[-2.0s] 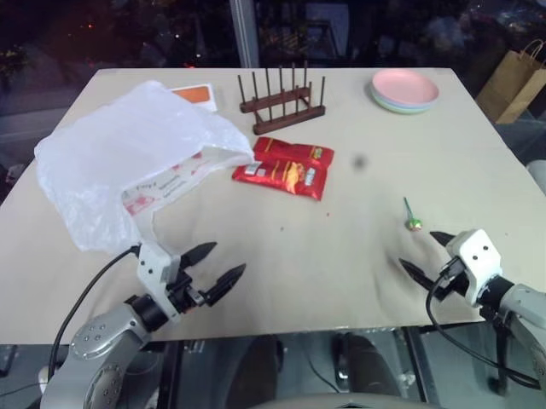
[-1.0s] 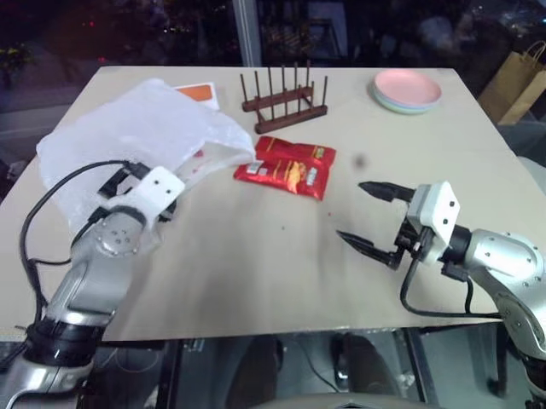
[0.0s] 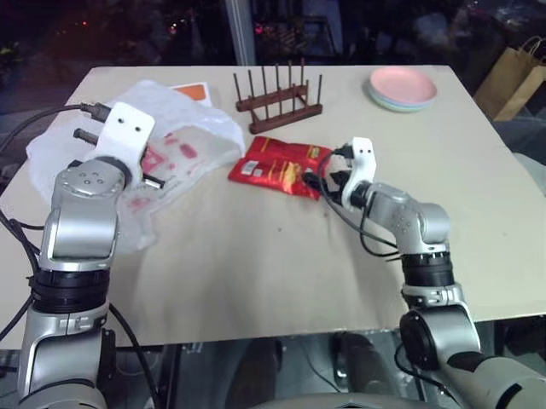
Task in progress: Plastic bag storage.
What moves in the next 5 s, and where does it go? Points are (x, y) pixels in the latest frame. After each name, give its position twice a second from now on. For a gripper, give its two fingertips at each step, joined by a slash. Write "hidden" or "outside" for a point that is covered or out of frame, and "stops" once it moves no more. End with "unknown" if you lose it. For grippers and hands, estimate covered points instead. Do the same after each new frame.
white plastic bag: (128, 160) (126, 162) (128, 162) (157, 157) (186, 152) (211, 161) (225, 181) (241, 193) (270, 201) (255, 175) (265, 178)
red snack packet: (282, 167) (278, 165) (281, 161) (274, 159) (268, 157) (254, 167) (231, 188) (245, 183) (259, 194) (254, 180) (255, 177)
left gripper: (139, 149)/(145, 153) (142, 151)/(147, 155) (142, 153)/(148, 156) (180, 138)/(184, 142) (219, 124)/(220, 128) (241, 130)/(242, 134) (243, 140)/(244, 144) (240, 144)/(240, 148) (257, 140)/(258, 144) (265, 93)/(267, 97) (277, 102)/(278, 106)
right gripper: (302, 177)/(307, 172) (300, 180)/(304, 175) (304, 184)/(307, 179) (299, 176)/(303, 171) (295, 168)/(298, 163) (273, 175)/(276, 170) (250, 190)/(258, 182) (298, 169)/(328, 149) (335, 175)/(372, 161) (263, 148)/(300, 132) (309, 136)/(345, 122)

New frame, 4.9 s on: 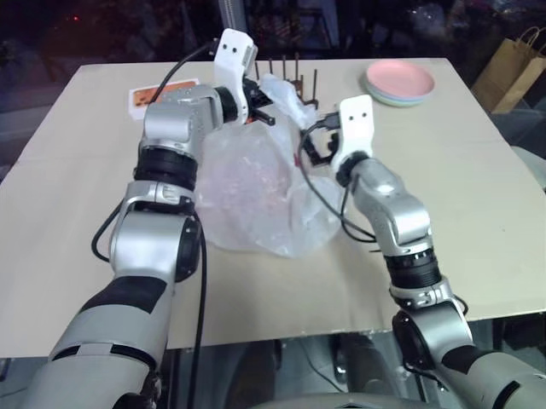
white plastic bag: (263, 177) (273, 181) (275, 182) (279, 181) (282, 186) (282, 189) (278, 189) (275, 183) (271, 177) (269, 177) (275, 177)
red snack packet: (254, 176) (260, 179) (260, 182) (260, 182) (260, 186) (262, 187) (258, 188) (256, 190) stops
green lollipop: hidden (405, 214) hidden (406, 213) (406, 213) (406, 213) (406, 213) (393, 202) (380, 191) (461, 191) (352, 215)
left gripper: (270, 98)/(272, 102) (301, 116)/(301, 120) (295, 153)/(313, 168) (306, 204)/(311, 236) (326, 218)/(325, 250) (328, 229)/(327, 247) (319, 228)/(321, 239) (302, 207)/(304, 217) (284, 187)/(287, 195) (285, 182)/(288, 189) (283, 182)/(287, 189)
right gripper: (299, 134)/(334, 119) (346, 144)/(388, 132) (358, 202)/(392, 179) (390, 229)/(421, 214) (390, 219)/(421, 205) (392, 219)/(422, 206) (393, 219)/(423, 207) (383, 209)/(402, 199) (372, 199)/(381, 192) (450, 197)/(458, 192) (356, 181)/(380, 176)

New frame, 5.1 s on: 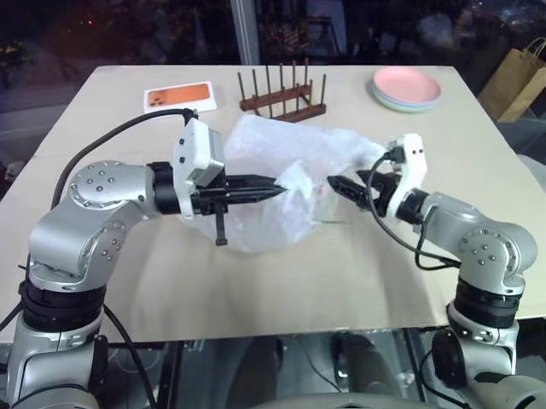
white plastic bag: (276, 177) (269, 180) (270, 181) (264, 179) (257, 177) (254, 178) (246, 181) (245, 181) (242, 183) (241, 184) (243, 179)
red snack packet: (258, 193) (252, 193) (250, 196) (244, 195) (239, 195) (236, 194) (229, 196) (228, 197) (228, 197) (230, 195) (233, 192)
green lollipop: (319, 221) (313, 207) (311, 203) hidden hidden hidden hidden hidden hidden hidden hidden
left gripper: (282, 182)/(287, 189) (267, 179)/(271, 185) (256, 191)/(261, 196) (253, 192)/(258, 197) (250, 193)/(255, 198) (248, 193)/(253, 199) (242, 199)/(247, 204) (231, 202)/(236, 206) (250, 199)/(257, 215) (272, 195)/(281, 226) (278, 186)/(282, 199)
right gripper: (328, 177)/(356, 171) (334, 212)/(361, 192) (321, 219)/(344, 193) (294, 212)/(311, 189) (267, 204)/(278, 185) (296, 201)/(306, 182) (337, 141)/(352, 129) (331, 144)/(345, 129) (331, 142)/(340, 132) (334, 135)/(339, 130) (340, 134)/(344, 130)

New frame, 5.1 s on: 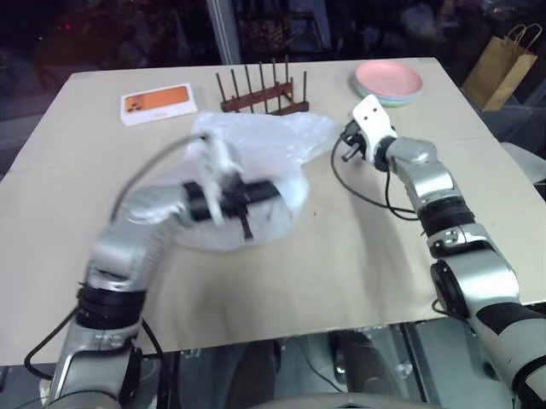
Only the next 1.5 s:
white plastic bag: (243, 177) (260, 55) (295, 119) (322, 173)
red snack packet: (234, 191) (266, 89) (295, 137) (317, 181)
left gripper: (278, 184)/(282, 192) outside outside (229, 141)/(233, 145)
right gripper: (341, 135)/(346, 130) outside outside (372, 187)/(376, 181)

